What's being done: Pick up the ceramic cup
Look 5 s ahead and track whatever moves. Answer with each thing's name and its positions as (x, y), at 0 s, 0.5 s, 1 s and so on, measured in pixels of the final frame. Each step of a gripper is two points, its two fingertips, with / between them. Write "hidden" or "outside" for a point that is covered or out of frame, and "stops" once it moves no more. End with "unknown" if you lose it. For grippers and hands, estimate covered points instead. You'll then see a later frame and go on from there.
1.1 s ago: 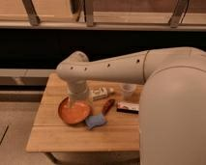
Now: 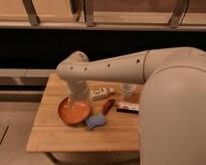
robot's right gripper: (72, 108)/(92, 106) (72, 108)/(92, 106) (73, 108)/(93, 105) (83, 86)/(102, 81) (78, 89)/(97, 84) (90, 83)/(107, 80) (109, 73)/(126, 71) (107, 76)/(124, 74) (112, 87)/(129, 86) (110, 84)/(126, 83) (114, 86)/(130, 87)

